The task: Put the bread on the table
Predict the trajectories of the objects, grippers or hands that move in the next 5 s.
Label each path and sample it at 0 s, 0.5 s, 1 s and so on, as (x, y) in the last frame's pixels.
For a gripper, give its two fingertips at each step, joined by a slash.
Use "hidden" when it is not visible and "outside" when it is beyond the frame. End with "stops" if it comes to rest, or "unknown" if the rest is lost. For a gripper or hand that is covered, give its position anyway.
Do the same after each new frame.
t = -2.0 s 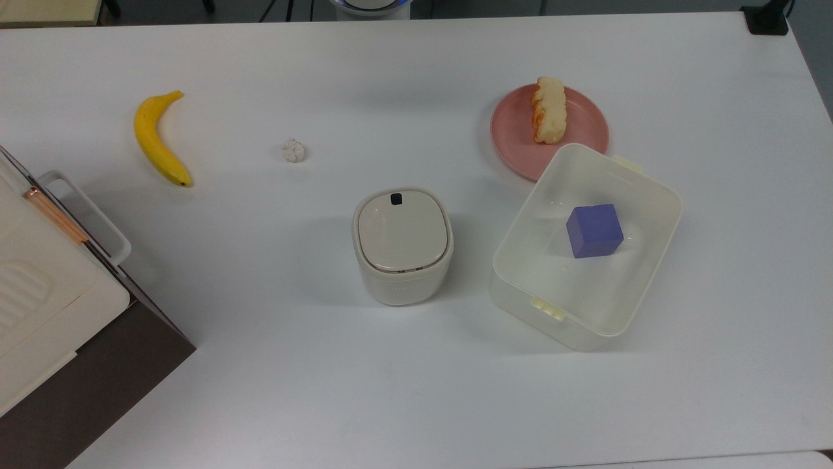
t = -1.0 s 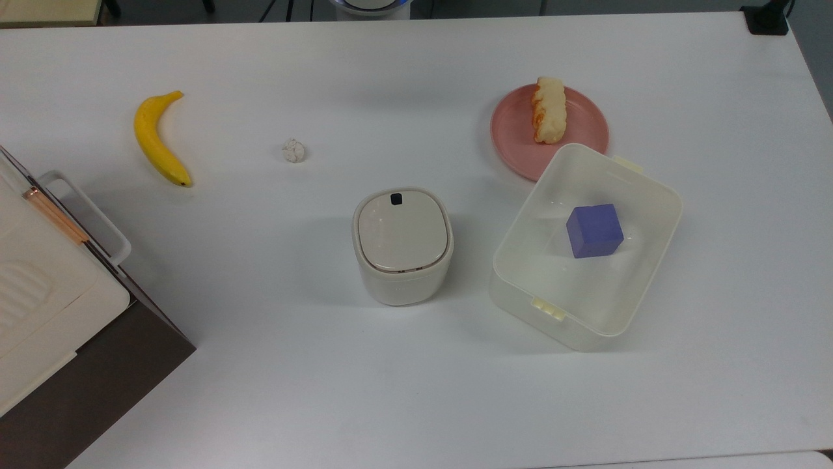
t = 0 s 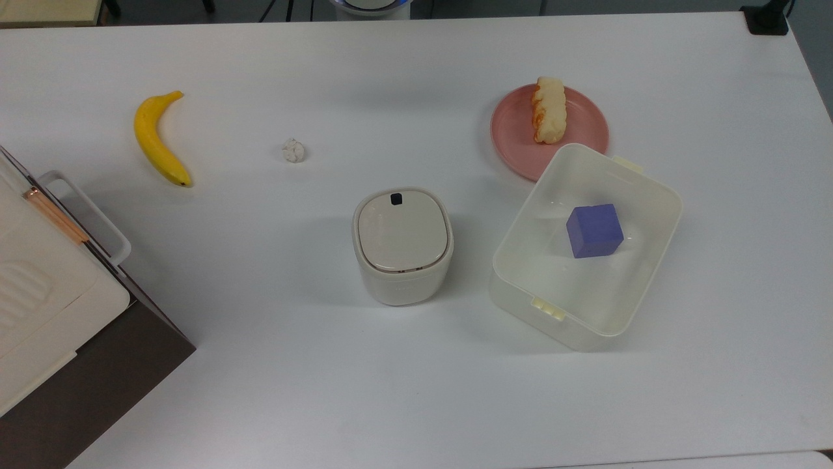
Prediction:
gripper: outside outside outside outside (359, 19)/(425, 11) (455, 62)/(511, 54) (484, 67)/(536, 56) (511, 96)/(557, 82) (529, 104)/(570, 90) (528, 115)/(564, 101) (540, 114)/(549, 111)

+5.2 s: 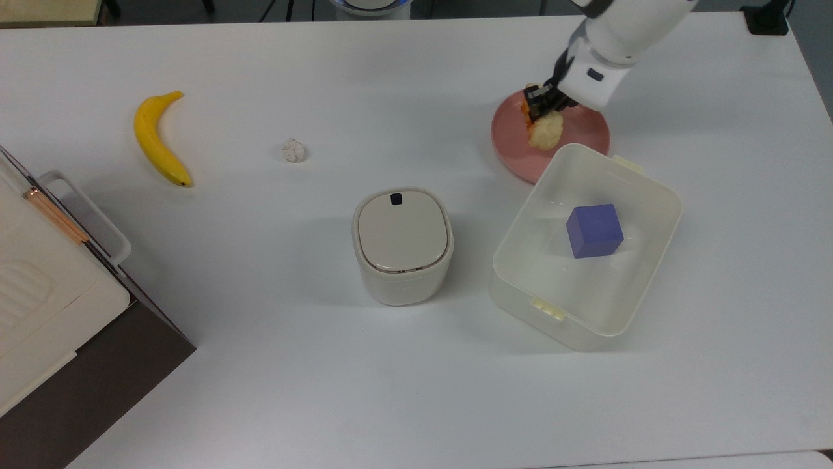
piece of bread with golden crust: (543, 117) (485, 127) (422, 144) (402, 156) (411, 160) stops
gripper: (535, 117)/(543, 115) (484, 122)/(490, 121) (413, 142)/(419, 142) (375, 146)/(412, 150) (355, 135)/(411, 144) (268, 67)/(334, 88) (202, 37)/(273, 53) outside outside outside outside

